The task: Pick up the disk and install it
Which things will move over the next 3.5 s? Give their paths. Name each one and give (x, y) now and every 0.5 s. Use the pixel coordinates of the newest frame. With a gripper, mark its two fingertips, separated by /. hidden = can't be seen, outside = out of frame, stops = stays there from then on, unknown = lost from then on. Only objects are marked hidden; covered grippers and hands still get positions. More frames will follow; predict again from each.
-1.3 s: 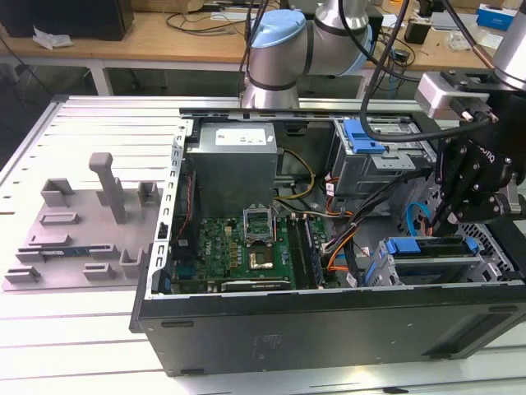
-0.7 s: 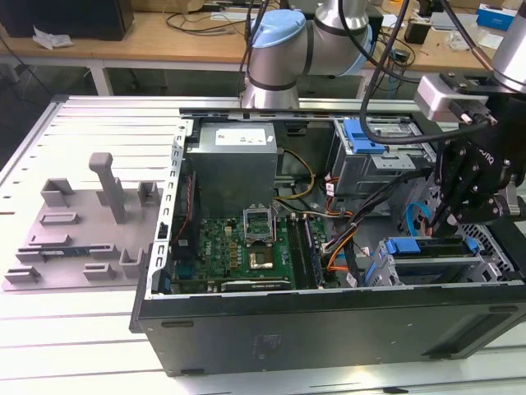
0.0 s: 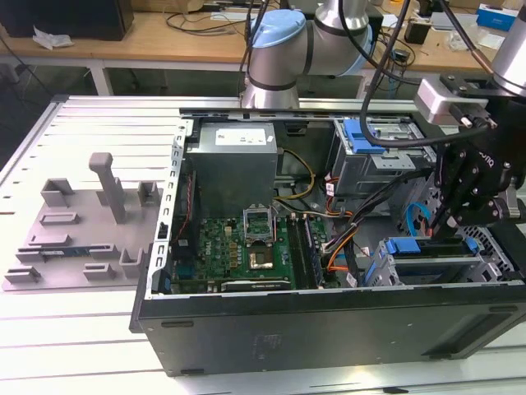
gripper: (440, 228)/(442, 232) (440, 229)/(442, 233) (439, 231)/(441, 235) (437, 233)/(440, 237) (436, 235)/(438, 239) (435, 231)/(440, 240) (442, 222)/(447, 231) (448, 214)/(453, 223)

